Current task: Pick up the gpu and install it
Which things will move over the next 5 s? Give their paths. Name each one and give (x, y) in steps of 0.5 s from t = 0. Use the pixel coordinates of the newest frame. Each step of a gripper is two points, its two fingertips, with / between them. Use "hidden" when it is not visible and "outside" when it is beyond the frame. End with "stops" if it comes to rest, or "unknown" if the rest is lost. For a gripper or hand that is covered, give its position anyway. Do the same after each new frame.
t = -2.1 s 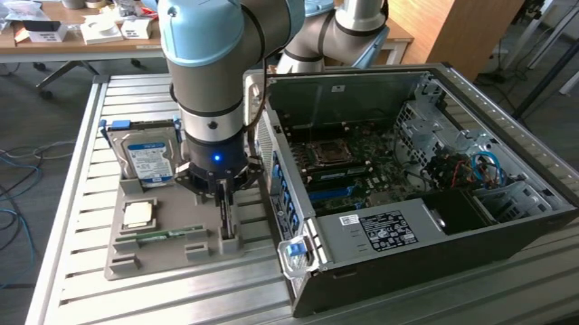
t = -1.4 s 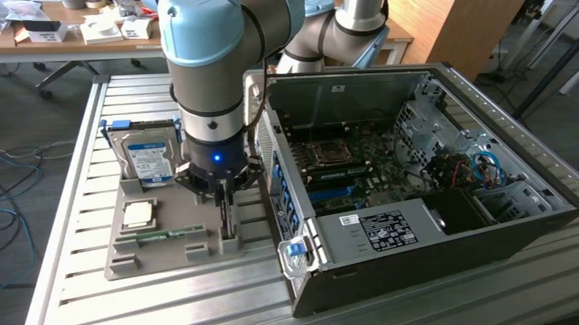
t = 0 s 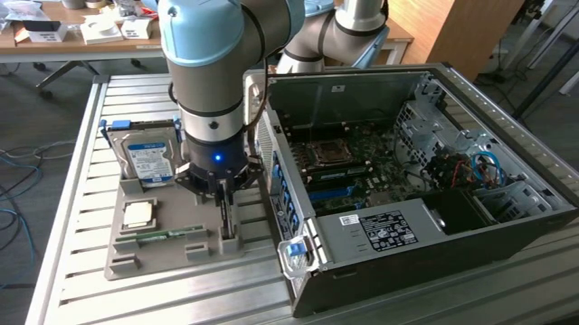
graphics card with black fan: (225, 202) (225, 201) (225, 199) (224, 196) (224, 190) (223, 183) (223, 176) (222, 168) (221, 160) (220, 151) (219, 142)
gripper: (232, 200)/(222, 201) (232, 199)/(222, 200) (231, 196)/(222, 197) (231, 192)/(221, 193) (231, 187)/(220, 188) (230, 180)/(220, 181) (229, 173)/(219, 174) (229, 165)/(218, 166) (228, 156)/(216, 157) (227, 147)/(215, 148) (226, 139)/(214, 140)

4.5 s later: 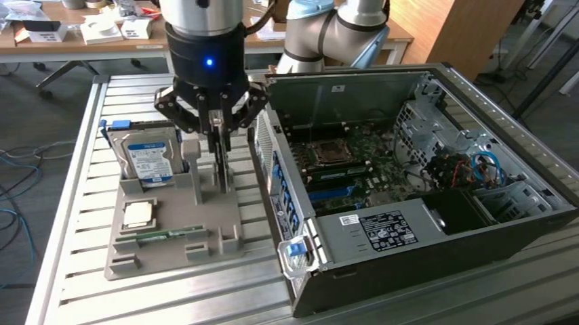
graphics card with black fan: (220, 151) (219, 142) (219, 134) (218, 125) (218, 117) (218, 111) (217, 106) (217, 106) (222, 105) (230, 105) (243, 104)
gripper: (227, 147)/(215, 148) (226, 139)/(214, 140) (225, 130)/(213, 131) (225, 122)/(212, 123) (224, 114)/(211, 115) (224, 108)/(210, 109) (223, 103)/(209, 104) (223, 103)/(209, 104) (227, 103)/(213, 104) (236, 102)/(223, 103) (247, 101)/(234, 102)

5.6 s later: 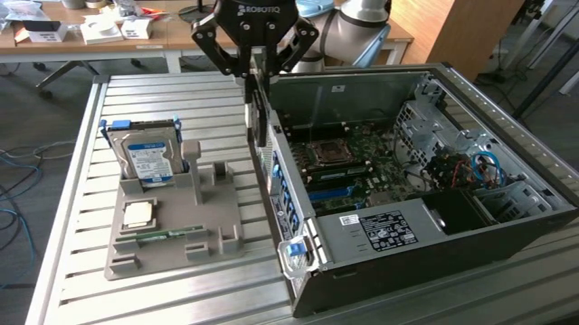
graphics card with black fan: (259, 103) (271, 102) (284, 101) (298, 100) (312, 99) (325, 98) (339, 97) (351, 97) (365, 95) (376, 94) (386, 93)
gripper: (261, 99)/(248, 100) (274, 98)/(261, 99) (287, 97)/(274, 98) (300, 95)/(288, 96) (314, 94)/(302, 95) (328, 93)/(317, 94) (342, 91)/(331, 92) (356, 90)/(345, 91) (368, 89)/(357, 90) (379, 88)/(369, 89) (390, 87)/(379, 88)

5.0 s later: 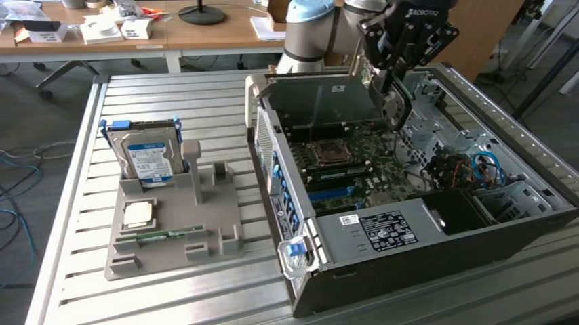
graphics card with black fan: (386, 93) (393, 93) (401, 92) stops
gripper: (390, 87)/(379, 88) (398, 86)/(388, 87) (405, 85)/(395, 86) stops

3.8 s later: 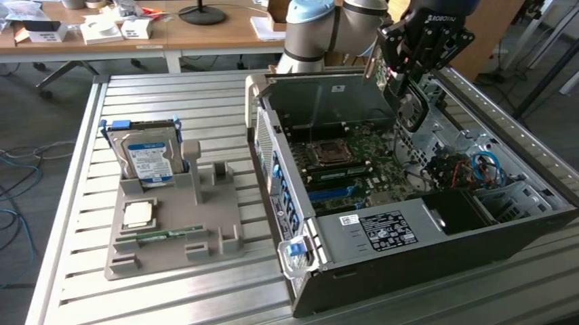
graphics card with black fan: (402, 95) (401, 94) (400, 94) (399, 93) (398, 92) (396, 92) (394, 91) (393, 90) (391, 90) stops

